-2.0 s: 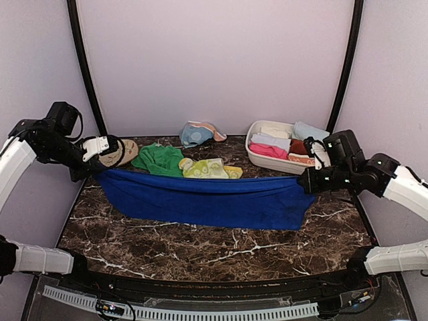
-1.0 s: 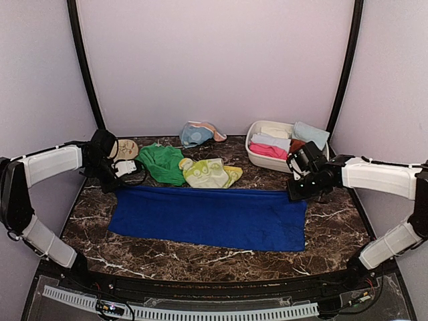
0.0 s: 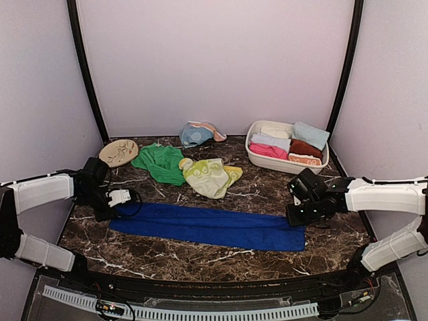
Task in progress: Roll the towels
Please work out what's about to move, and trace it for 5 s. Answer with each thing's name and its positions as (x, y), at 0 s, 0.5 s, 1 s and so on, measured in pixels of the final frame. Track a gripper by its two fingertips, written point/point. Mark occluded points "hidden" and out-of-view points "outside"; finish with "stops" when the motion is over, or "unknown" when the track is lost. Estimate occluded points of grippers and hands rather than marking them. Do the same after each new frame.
robot's left gripper: (114, 209)/(117, 218) (116, 207)/(118, 220) (122, 204)/(123, 210) (122, 209)/(122, 209) (121, 207)/(121, 208) (120, 206)/(120, 206) (118, 205)/(119, 211) (122, 209)/(123, 215) (122, 209)/(122, 210) (122, 202)/(122, 203) (121, 204)/(121, 205)
robot's right gripper: (288, 219)/(292, 218) (288, 218)/(300, 218) (295, 217)/(306, 218) (286, 216)/(297, 217) (283, 215)/(290, 216) (283, 216)/(289, 218) (284, 219)/(284, 219) (286, 210)/(286, 210) (283, 208)/(293, 210) (277, 215)/(285, 218) (280, 217)/(287, 220)

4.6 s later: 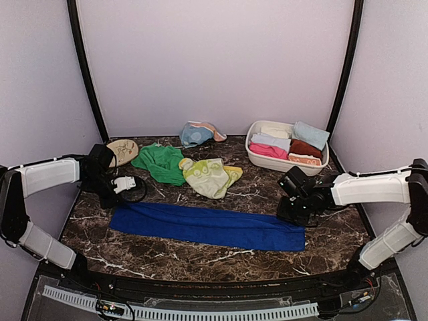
dark blue towel: (210, 226) (210, 226) (210, 226) (210, 226) (210, 226) (210, 226) (210, 226) (211, 222) (212, 217) (210, 222) (210, 226)
robot's left gripper: (122, 203)/(122, 203) (121, 205)/(121, 205) (120, 206)/(120, 207) (120, 207)/(120, 207) (120, 207)/(120, 208) (120, 208)/(121, 208) (120, 208)/(120, 208) (119, 200)/(120, 200) (120, 190)/(120, 190) (121, 191)/(121, 192) (118, 212)/(119, 212)
robot's right gripper: (278, 216)/(287, 219) (280, 217)/(284, 220) (279, 217)/(286, 221) (286, 210)/(298, 210) (288, 212)/(299, 215) (286, 220)/(291, 221) (291, 211)/(291, 211) (301, 196)/(301, 196) (304, 188)/(304, 188) (308, 200)/(308, 200) (310, 222)/(310, 223)

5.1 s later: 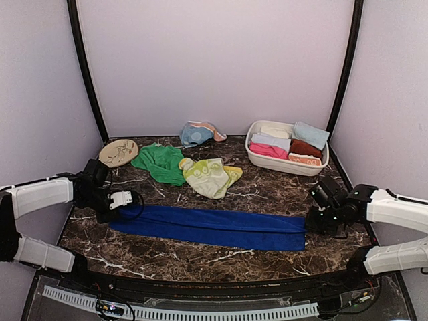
robot's left gripper: (118, 214)/(118, 215) (112, 209)/(115, 227) (124, 207)/(126, 214) (118, 214)/(119, 221) (110, 169)/(121, 190) (120, 208)/(124, 216) (111, 194)/(120, 206) (117, 192)/(124, 204) (115, 201)/(121, 212) (111, 178)/(122, 196) (118, 207)/(124, 222)
robot's right gripper: (310, 227)/(310, 227) (309, 239)/(314, 240) (303, 219)/(309, 221) (295, 226)/(299, 227) (298, 220)/(302, 221) (291, 220)/(295, 221) (290, 215)/(292, 216) (291, 213)/(304, 218) (288, 213)/(304, 216) (282, 217)/(293, 219) (298, 220)/(298, 220)

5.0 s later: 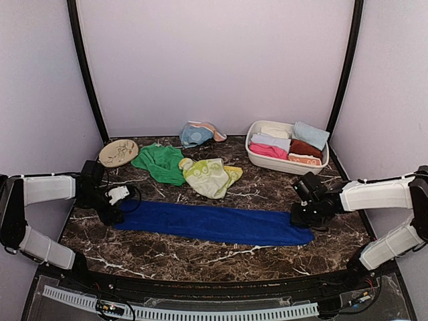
dark blue towel: (211, 224) (218, 221) (225, 217) (226, 215) (216, 215) (210, 217) (207, 219) stops
robot's left gripper: (117, 206)/(123, 221) (128, 193)/(133, 210) (122, 194)/(127, 210) (121, 198)/(126, 214) (120, 199)/(126, 215) (120, 199)/(126, 215) (120, 200)/(125, 215) (119, 200)/(125, 215) (119, 201)/(125, 216) (120, 202)/(126, 217) (153, 193)/(155, 203)
robot's right gripper: (296, 220)/(297, 220) (327, 193)/(328, 193) (287, 191)/(288, 191) (243, 196)/(244, 197) (218, 199)/(219, 199) (193, 200)/(194, 200) (179, 212)/(179, 212) (173, 206)/(174, 207) (159, 209)/(170, 214) (171, 197)/(182, 202) (195, 221)/(204, 223)

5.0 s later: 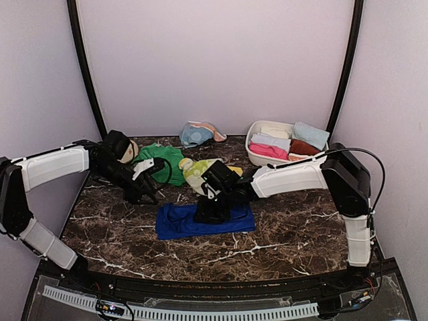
dark blue towel: (205, 219) (205, 219) (201, 220) (201, 220) (201, 220) (193, 225) (195, 230) (195, 231) (195, 232) (196, 227) (195, 228)
robot's left gripper: (155, 192)/(157, 202) (174, 204)/(176, 208) (151, 216)/(152, 217) (154, 191)/(156, 198) (166, 221)/(166, 225) (148, 183)/(156, 206) (143, 182)/(150, 205) (153, 196)/(156, 213) (155, 199)/(158, 216) (152, 168)/(157, 194) (147, 171)/(154, 195)
robot's right gripper: (194, 220)/(203, 222) (190, 227)/(198, 229) (194, 228)/(201, 230) (197, 221)/(205, 222) (228, 211)/(233, 212) (220, 231)/(224, 232) (230, 234)/(236, 233) (235, 240)/(239, 240) (233, 247)/(237, 246) (232, 267)/(236, 266) (230, 241)/(237, 238)

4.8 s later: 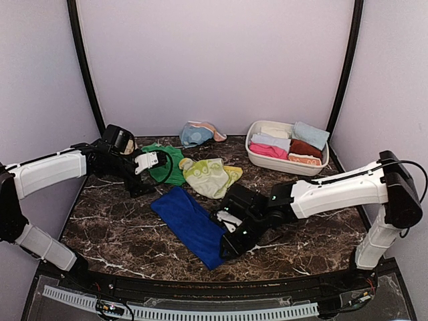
dark blue towel: (195, 227) (195, 228) (184, 233) (184, 233) (185, 229) (188, 225) (191, 221) (196, 221) stops
robot's left gripper: (149, 166)/(155, 191) (133, 162)/(144, 185) (134, 168)/(144, 190) (138, 172)/(146, 194) (171, 217)/(165, 242) (180, 263)/(170, 279) (182, 260)/(176, 274) (190, 255)/(183, 270) (184, 253)/(181, 263) (177, 250)/(170, 266) (175, 248)/(171, 260)
robot's right gripper: (221, 256)/(228, 252) (232, 250)/(237, 248) (201, 271)/(207, 267) (198, 209)/(203, 208) (185, 207)/(187, 208) (188, 202)/(190, 202) (198, 198)/(200, 199) (207, 199)/(208, 199) (209, 199)/(210, 199) (209, 200)/(211, 201) (210, 200)/(218, 201)

